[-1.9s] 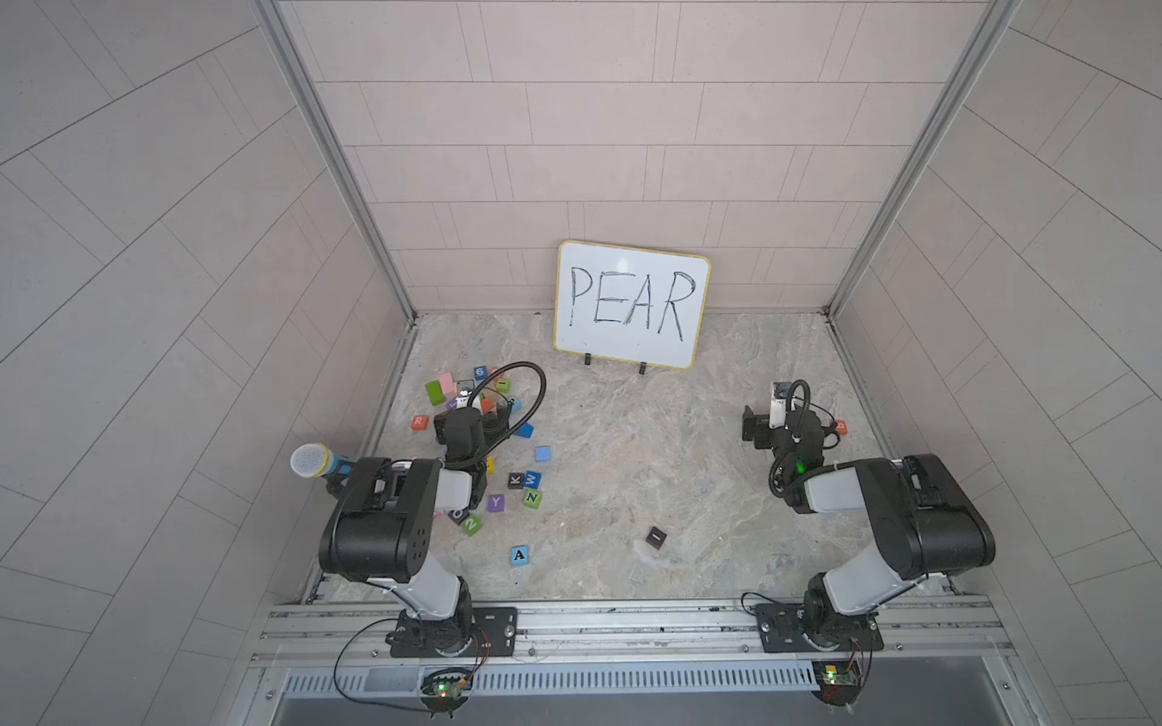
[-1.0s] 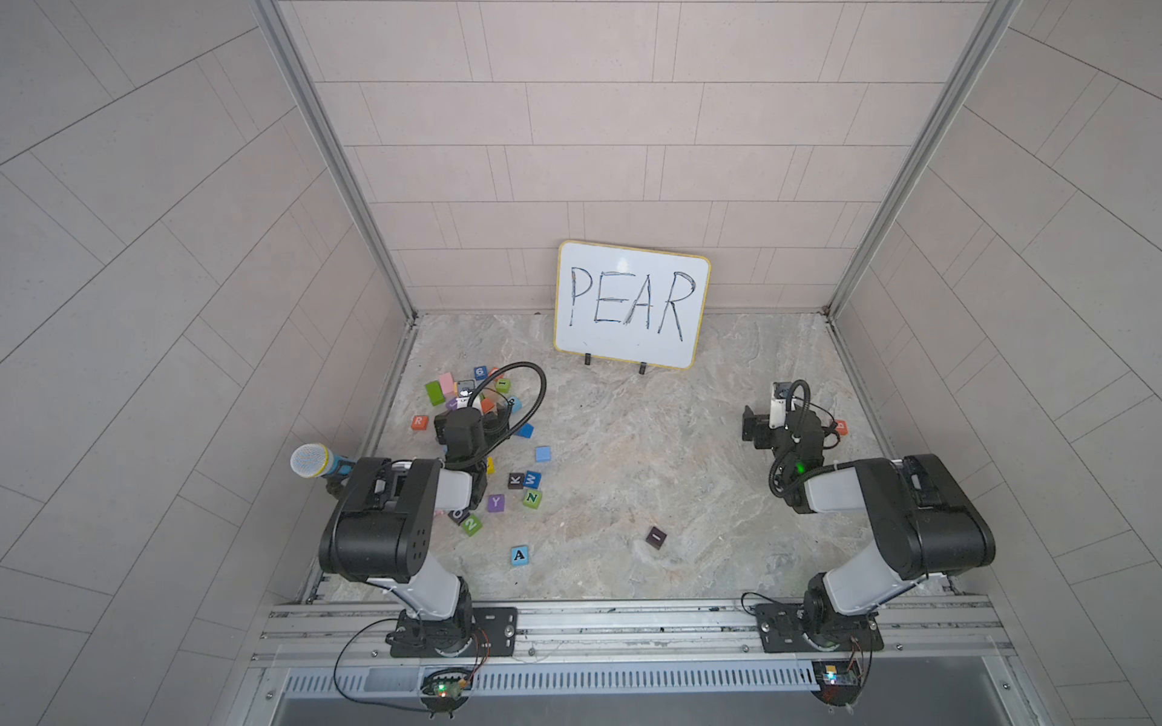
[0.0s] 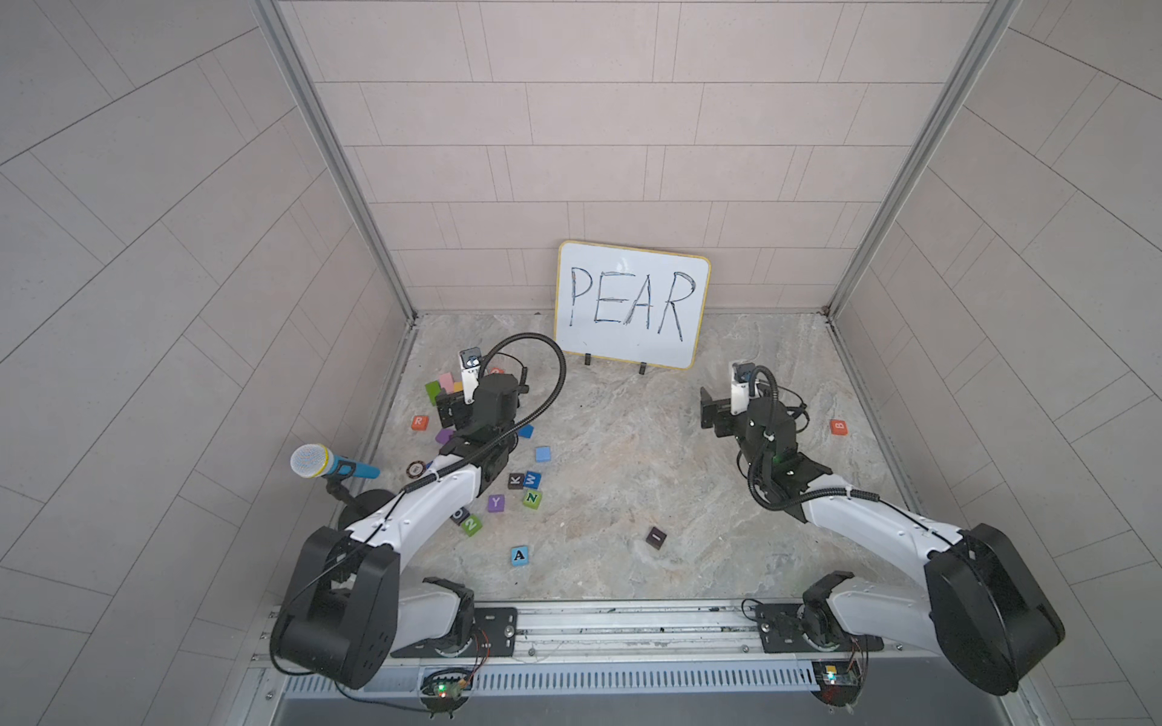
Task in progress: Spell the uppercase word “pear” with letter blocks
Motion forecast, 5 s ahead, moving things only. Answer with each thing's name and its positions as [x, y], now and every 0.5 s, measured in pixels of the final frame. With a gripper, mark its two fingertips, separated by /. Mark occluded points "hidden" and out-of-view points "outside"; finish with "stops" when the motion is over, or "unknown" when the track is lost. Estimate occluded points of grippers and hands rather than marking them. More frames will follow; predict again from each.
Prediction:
left gripper: [441, 397]/[510, 392] [458, 404]/[527, 407] [488, 396]/[544, 407] [508, 400]/[549, 403] [504, 409]/[540, 398] [502, 404]/[535, 394] [503, 404]/[533, 395] stops
right gripper: [703, 388]/[772, 387] [677, 404]/[743, 391] [663, 411]/[727, 392] [655, 415]/[717, 392] [651, 414]/[713, 390] [649, 415]/[709, 390] stops

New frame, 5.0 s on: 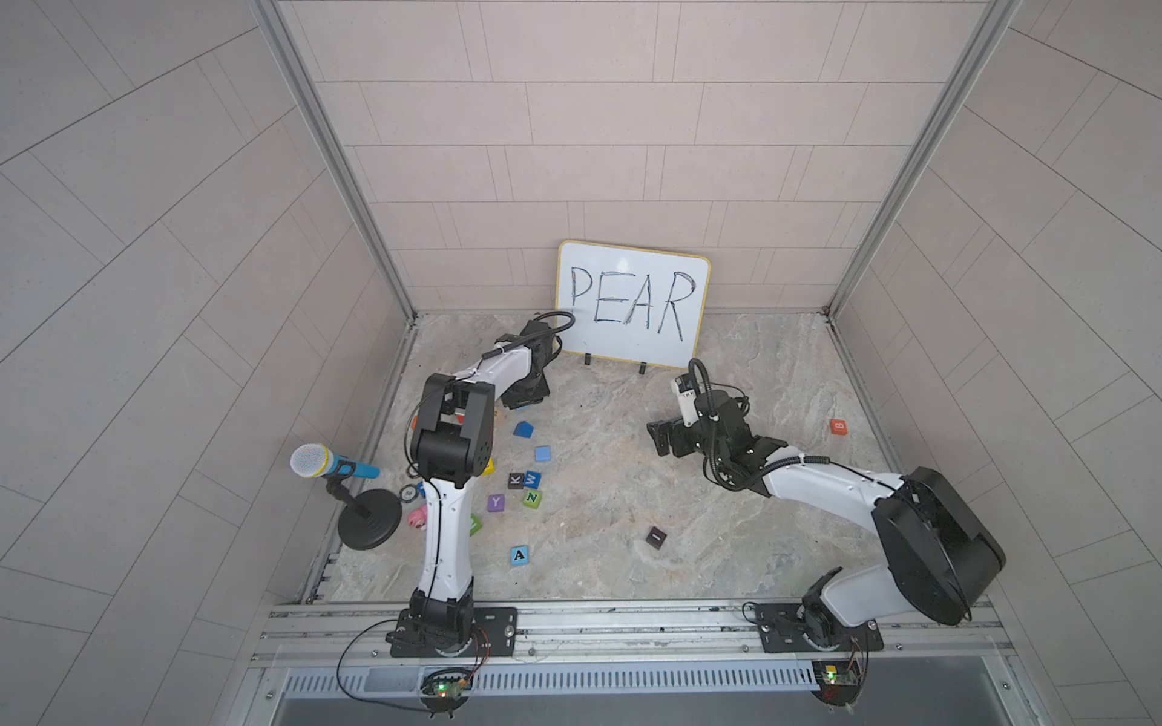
left gripper: [512, 405]/[528, 399] [519, 401]/[535, 396] [529, 399]/[546, 396] [583, 425]/[601, 424] [603, 438]/[622, 438] [603, 442]/[622, 442] [599, 446]/[617, 446] [598, 446]/[616, 446] stops
right gripper: [648, 425]/[708, 396] [650, 426]/[710, 397] [653, 421]/[715, 396] [682, 452]/[746, 428] [688, 471]/[750, 444] [683, 471]/[744, 442] stops

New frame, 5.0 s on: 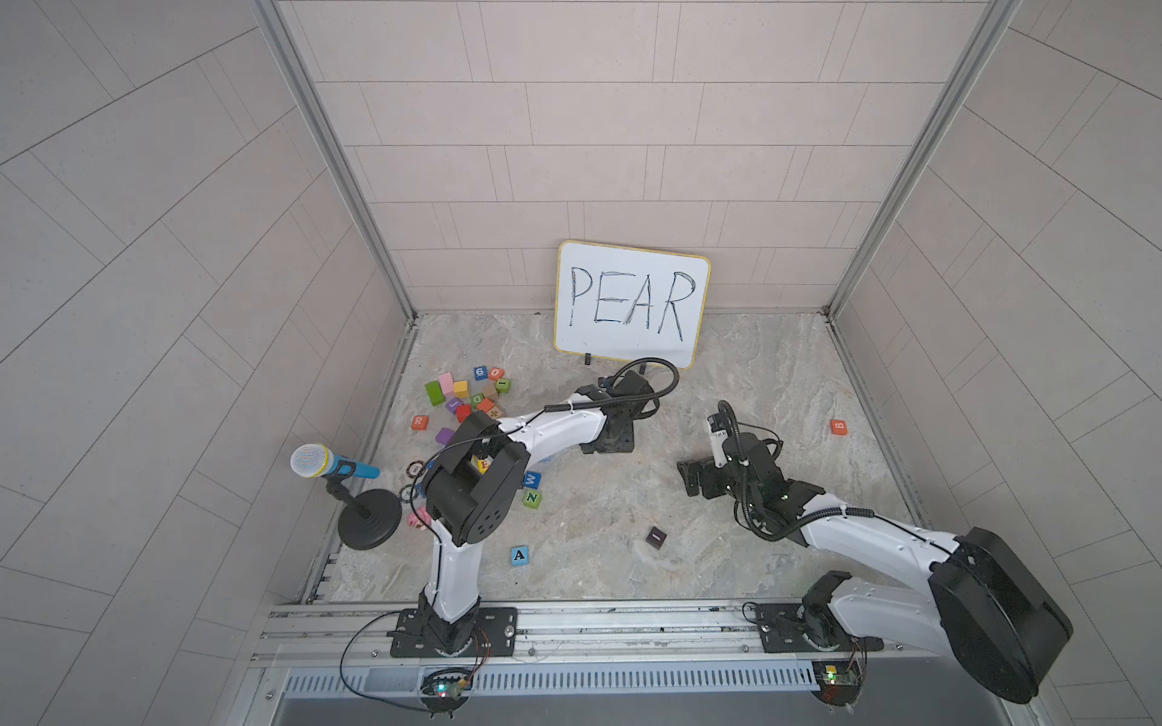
left gripper: [590, 443]/[621, 443] [556, 452]/[586, 448] [505, 448]/[536, 441] [476, 456]/[507, 447] [472, 462]/[503, 453] [475, 465]/[500, 458] [481, 466]/[499, 461] [484, 465]/[503, 460] [504, 459]/[522, 454] [550, 450]/[569, 447] [601, 442]/[620, 442]
right gripper: [677, 465]/[739, 436] [650, 456]/[706, 421] [599, 445]/[646, 407] [570, 457]/[612, 410] [569, 469]/[608, 418] [573, 473]/[611, 422] [574, 474]/[614, 424] [580, 473]/[621, 425] [605, 475]/[645, 432] [633, 478]/[669, 442] [638, 476]/[675, 440]

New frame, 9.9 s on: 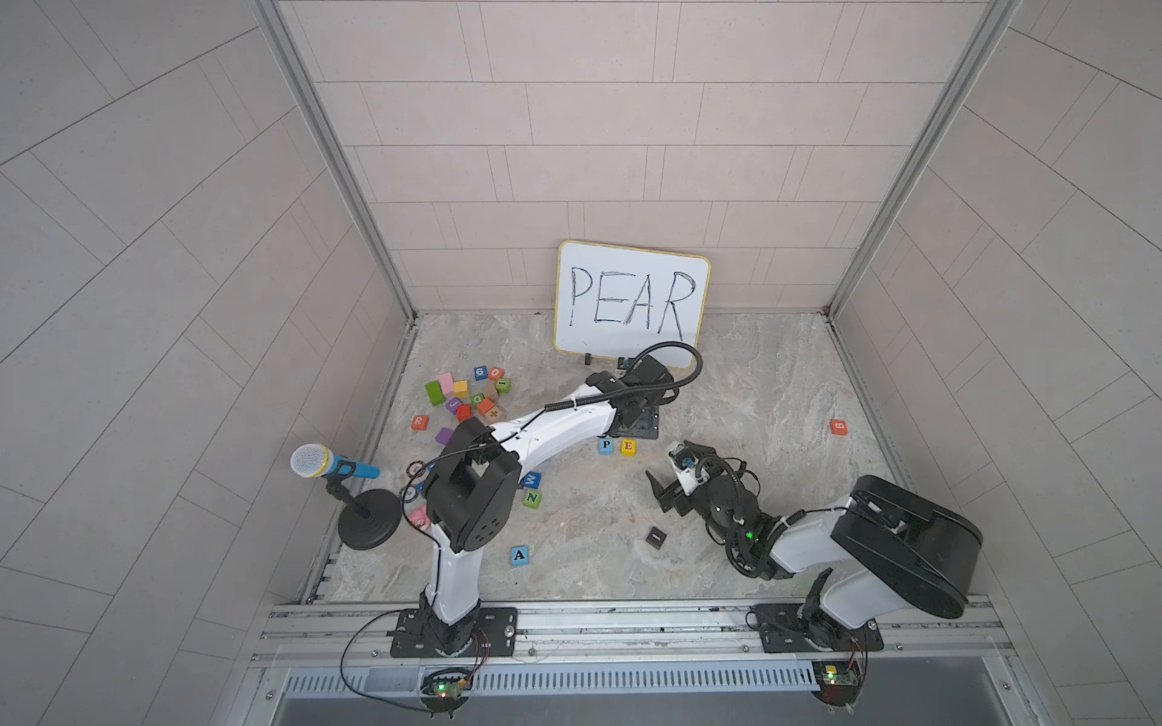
left gripper: [617, 432]/[646, 432] [583, 464]/[612, 464] [548, 499]/[577, 498] [512, 541]/[541, 535] [507, 555]/[536, 548] [508, 558]/[535, 552] [514, 554]/[537, 548] [520, 549]/[539, 545] [561, 519]/[580, 517] [605, 488]/[623, 489] [635, 468]/[653, 470]
right gripper: [645, 470]/[685, 439] [648, 479]/[689, 444] [649, 489]/[690, 450] [646, 499]/[686, 459] [649, 500]/[689, 460] [652, 498]/[692, 460] [654, 494]/[695, 458] [657, 489]/[698, 456] [673, 466]/[726, 441] [682, 464]/[739, 444] [685, 465]/[743, 445]

